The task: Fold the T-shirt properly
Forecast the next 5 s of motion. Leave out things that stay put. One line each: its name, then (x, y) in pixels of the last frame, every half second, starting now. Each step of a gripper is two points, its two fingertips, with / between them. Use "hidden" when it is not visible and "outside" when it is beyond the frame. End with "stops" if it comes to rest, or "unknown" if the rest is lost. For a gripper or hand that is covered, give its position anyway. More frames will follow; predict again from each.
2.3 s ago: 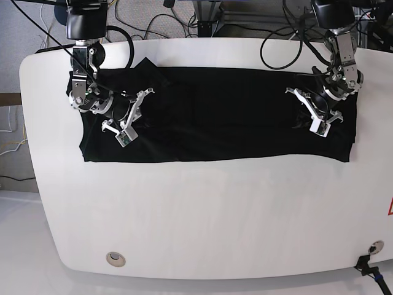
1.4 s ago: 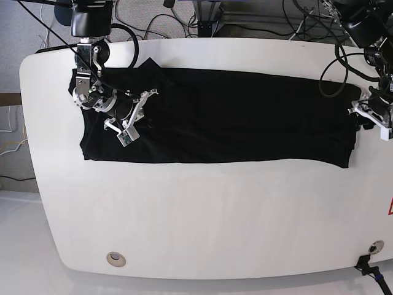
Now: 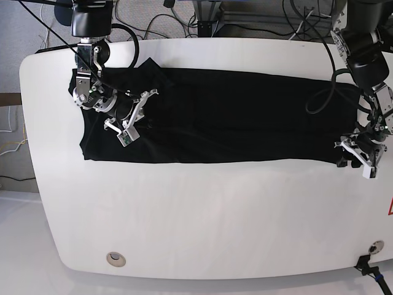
robot's left gripper: (353, 170)/(340, 169) (349, 164)/(337, 164) (345, 167)/(342, 167) (350, 148)/(347, 147) (365, 163)/(347, 161) (353, 172)/(332, 170) (341, 166)/(337, 166) (354, 155)/(350, 154) (367, 176)/(344, 174) (347, 169)/(332, 169) (353, 167)/(350, 166)

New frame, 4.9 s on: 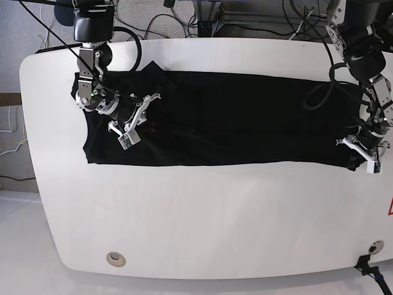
black T-shirt: (218, 119) (217, 118) (216, 117) (216, 116) (216, 116) (216, 116) (216, 116) (216, 116) (216, 116) (206, 119) (189, 120)
robot's left gripper: (351, 168)/(348, 168) (352, 142)/(349, 141) (365, 116)/(362, 116) (383, 127)/(362, 122) (391, 143)/(365, 140) outside/(389, 141) outside/(371, 136) (374, 122)/(350, 123) (352, 125)/(345, 125) (328, 127)/(326, 126) (275, 146)/(273, 145)

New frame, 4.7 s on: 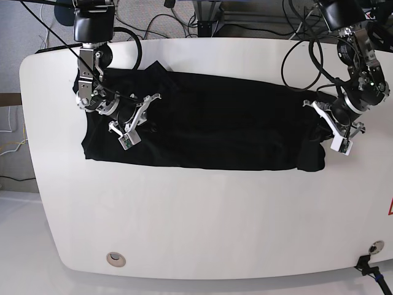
black T-shirt: (201, 120) (180, 120) (177, 119) (177, 119) (177, 119) (177, 119) (175, 117) (183, 116) (185, 116) (187, 116) (189, 120)
robot's left gripper: (314, 140)/(312, 139) (246, 148)/(245, 147) (216, 137)/(215, 136) (209, 138)/(200, 132) (230, 151)/(215, 136) (245, 138)/(245, 138) (254, 131)/(254, 131) (268, 133)/(268, 133) stops
robot's right gripper: (158, 127)/(157, 127) (158, 127)/(157, 127) (158, 127)/(157, 127) (159, 126)/(159, 126) (159, 127)/(159, 127) (158, 129)/(158, 129) (136, 164)/(111, 172) (83, 137)/(64, 132) (91, 123)/(76, 117) (124, 127)/(109, 122) (120, 134)/(119, 134)

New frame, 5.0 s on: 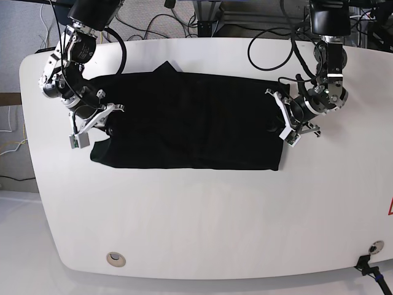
black T-shirt: (189, 120) (211, 125) (229, 126) (229, 127) (229, 126) (228, 126) (229, 126) (229, 125) (229, 125) (229, 125) (235, 129)
robot's left gripper: (271, 132)/(271, 132) (266, 133)/(266, 133) (266, 132)/(266, 132) (264, 132)/(261, 131) (276, 138)/(271, 134) (317, 168)/(311, 165) (318, 163)/(313, 160) (329, 163)/(323, 161) (262, 135)/(256, 131) (253, 119)/(249, 115) (276, 156)/(271, 153)
robot's right gripper: (120, 134)/(119, 134) (193, 145)/(191, 145) (238, 153)/(236, 154) (241, 148)/(234, 151) (276, 158)/(251, 176) (178, 178)/(169, 182) (187, 137)/(187, 138) (259, 138)/(258, 138) (224, 183)/(224, 183) (209, 160)/(208, 160) (182, 131)/(181, 131)

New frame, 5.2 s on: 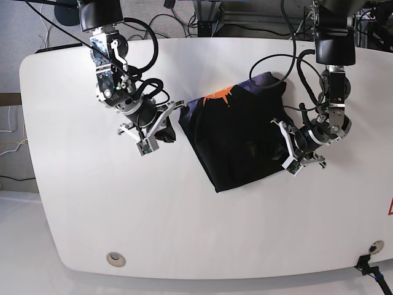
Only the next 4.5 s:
black T-shirt: (238, 131) (241, 132) (227, 136) (212, 140) stops
robot's left gripper: (279, 161)/(274, 157) (269, 131)/(263, 127) (261, 139)/(256, 135) (271, 149)/(266, 145) (284, 149)/(278, 146) (297, 87)/(291, 84) (305, 30)/(299, 28) (279, 12)/(274, 11) (262, 8)/(257, 8) (266, 15)/(261, 15)
robot's right gripper: (173, 140)/(173, 140) (217, 165)/(216, 165) (199, 144)/(199, 144) (179, 150)/(179, 150) (125, 158)/(125, 158) (127, 76)/(126, 76) (129, 3)/(128, 4) outside (152, 1)/(152, 1) (156, 13)/(156, 13)

